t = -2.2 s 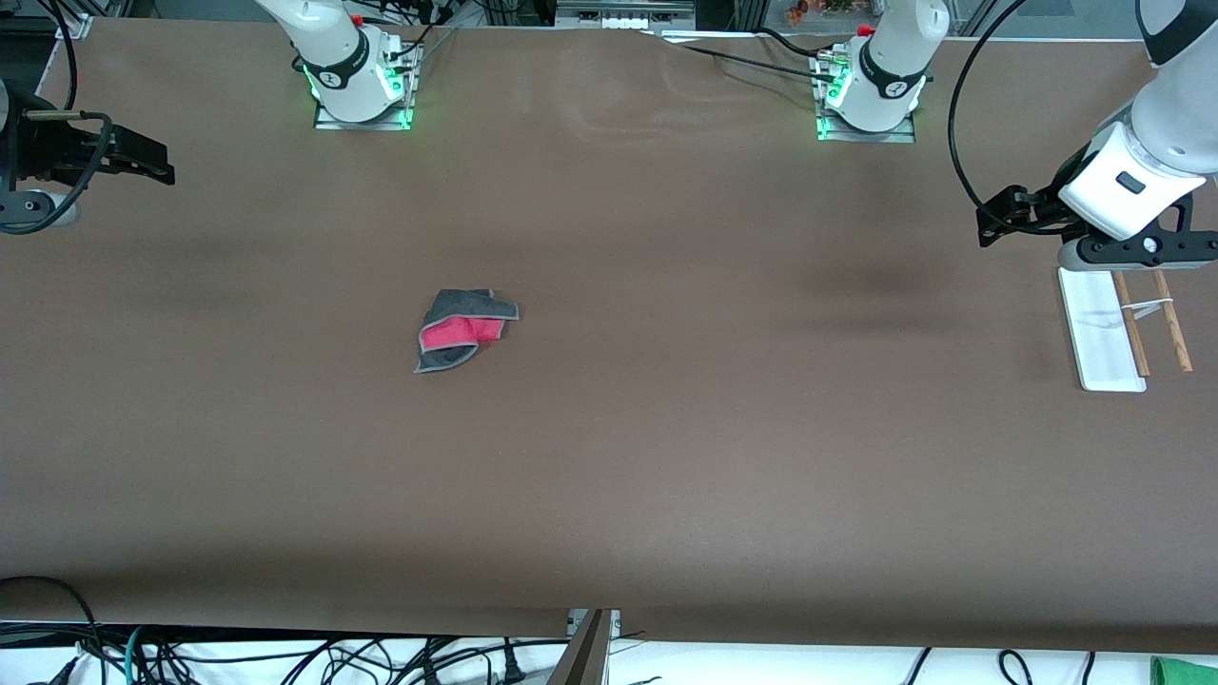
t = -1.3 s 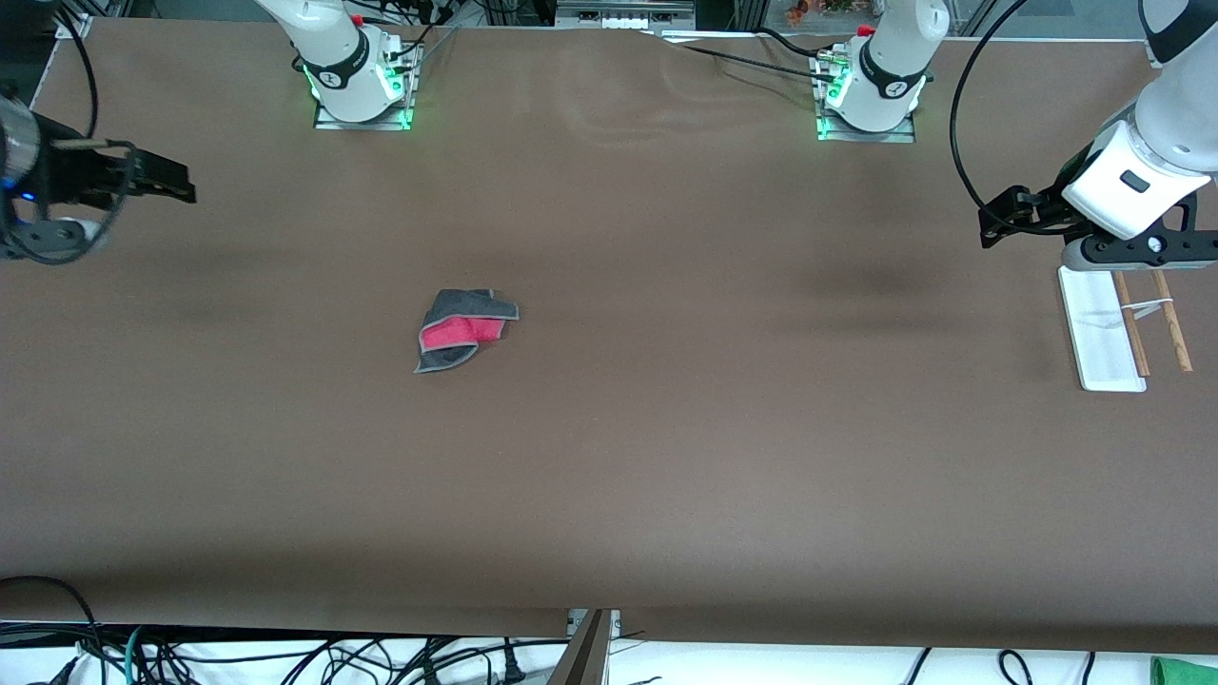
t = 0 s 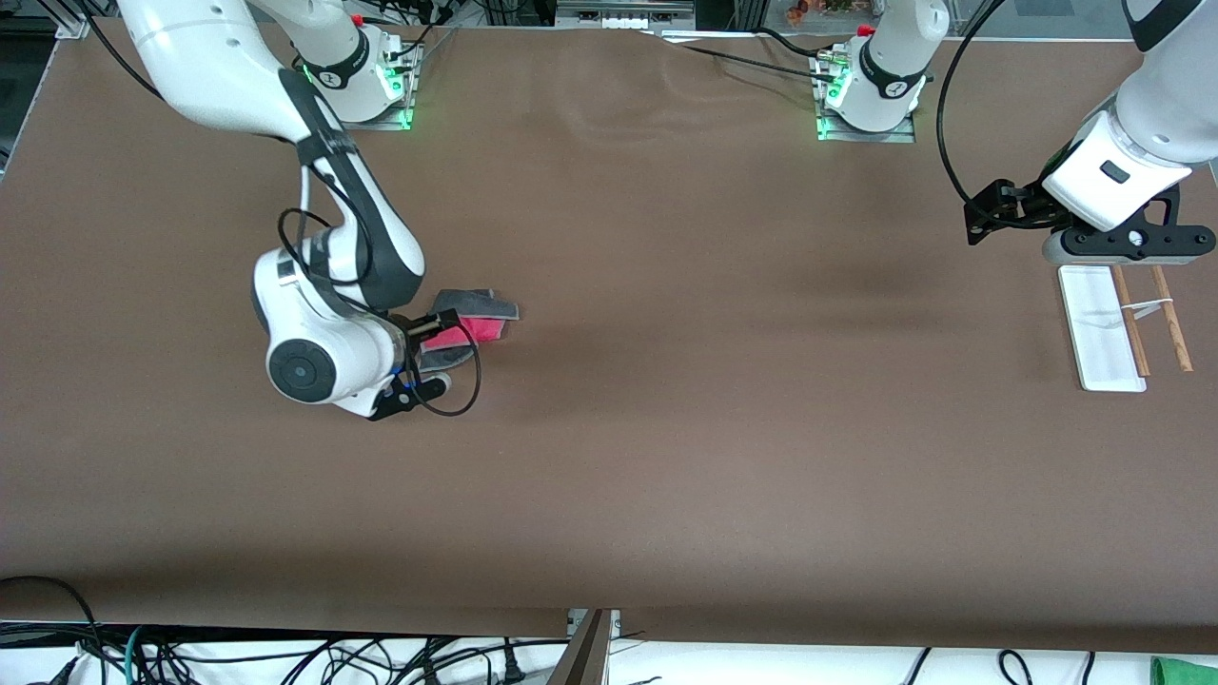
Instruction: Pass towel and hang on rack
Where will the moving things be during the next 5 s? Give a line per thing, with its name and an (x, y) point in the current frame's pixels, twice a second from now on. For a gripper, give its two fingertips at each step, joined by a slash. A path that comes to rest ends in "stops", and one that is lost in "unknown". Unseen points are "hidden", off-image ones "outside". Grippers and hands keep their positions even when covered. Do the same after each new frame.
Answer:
grey and pink towel: (462, 327) (462, 327) (462, 327) (463, 327) (464, 326) (465, 324) (469, 322) (485, 315) (537, 290) (588, 264) (634, 241)
robot's left gripper: (972, 237)/(1050, 237) (972, 237)/(1050, 237) (974, 237)/(1051, 237) (977, 240)/(1054, 240) (977, 240)/(1054, 240) (977, 240)/(1054, 240) (977, 240)/(1054, 240) (976, 240)/(1053, 240) (956, 239)/(1030, 241) (921, 235)/(985, 263) (848, 237)/(878, 292)
robot's right gripper: (398, 340)/(446, 321) (425, 336)/(468, 317) (439, 329)/(481, 310) (445, 312)/(485, 293) (433, 306)/(472, 286) (438, 296)/(465, 282) (454, 283)/(455, 282) (466, 286)/(467, 286) (501, 280)/(502, 279) (579, 228)/(580, 227) (667, 180)/(668, 180)

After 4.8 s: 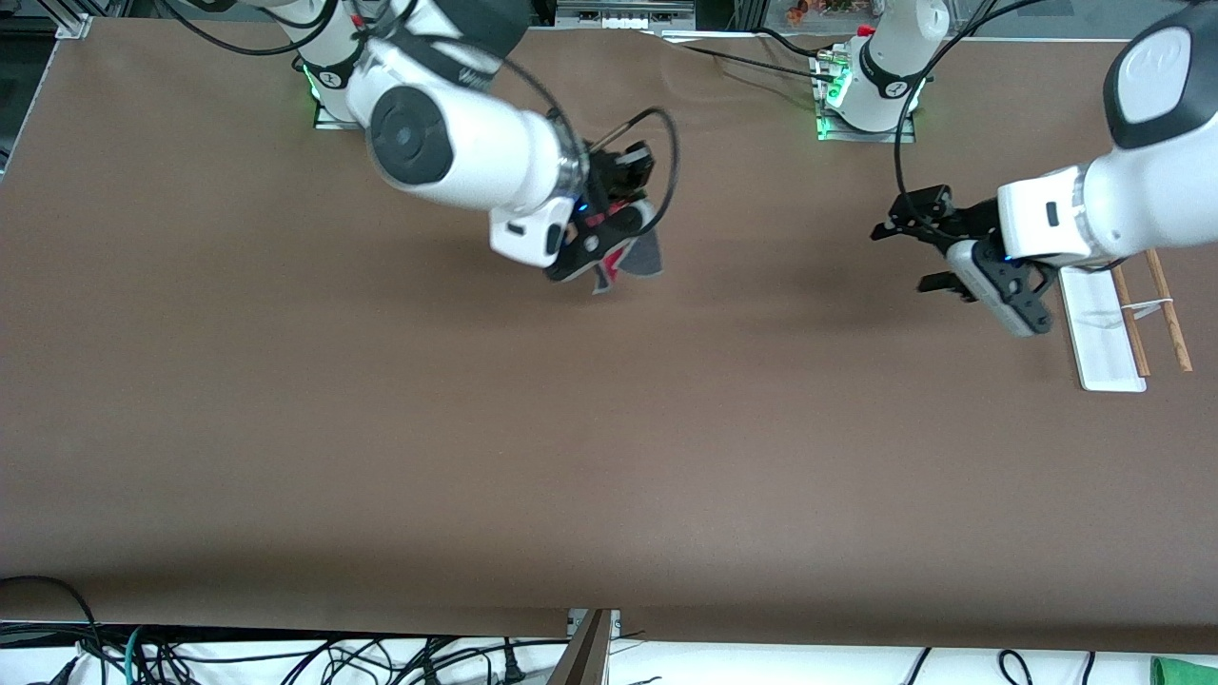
grey and pink towel: (622, 247) (657, 228) (685, 213) (694, 212) (704, 210) (710, 210) (710, 212) (708, 214) (704, 245) (708, 281) (763, 286)
robot's left gripper: (876, 234)/(919, 281) (824, 244)/(832, 308) (792, 240)/(775, 304) (749, 240)/(726, 303) (720, 221)/(694, 282) (748, 217)/(717, 275) (744, 222)/(715, 267) (726, 239)/(723, 244) (725, 242)/(724, 243) (727, 243)/(727, 245) (798, 259)/(798, 260)
robot's right gripper: (638, 194)/(639, 193) (693, 150)/(694, 149) (707, 160)/(708, 159) (717, 161)/(718, 159) (735, 152)/(736, 151) (735, 153)/(735, 151) (732, 157)/(732, 156) (731, 158)/(732, 157) (726, 165)/(731, 157) (691, 195)/(730, 139) (536, 251)/(590, 197)

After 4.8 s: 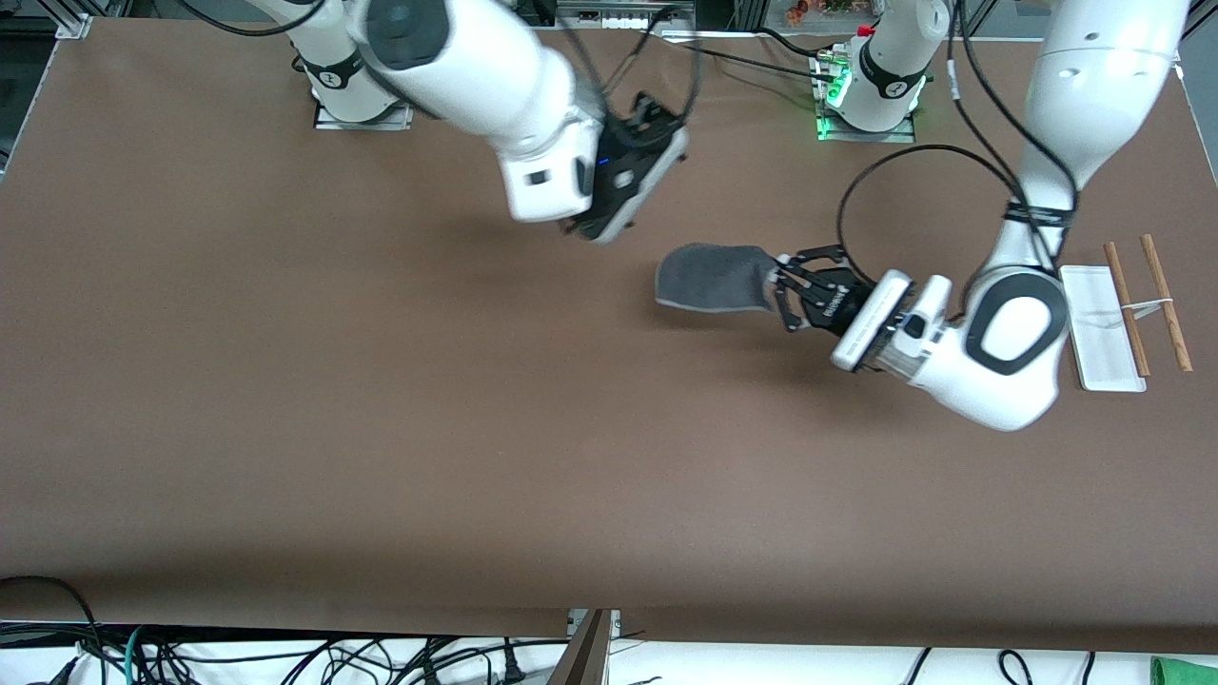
grey and pink towel: (718, 278) (859, 301) (1006, 319) (1107, 301) (1149, 299) (1152, 308) (1148, 310) (1138, 315) stops
robot's left gripper: (759, 256)/(759, 257) (876, 265)/(875, 266) (1041, 277)/(1040, 279) (1183, 251)/(1183, 252) outside outside outside outside outside (1172, 367)/outside (1083, 330)/(1155, 337)
robot's right gripper: (621, 223)/(670, 163) (330, 290)/(390, 252) (112, 276)/(188, 264) (66, 217)/(148, 216) (111, 174)/(191, 176) stops

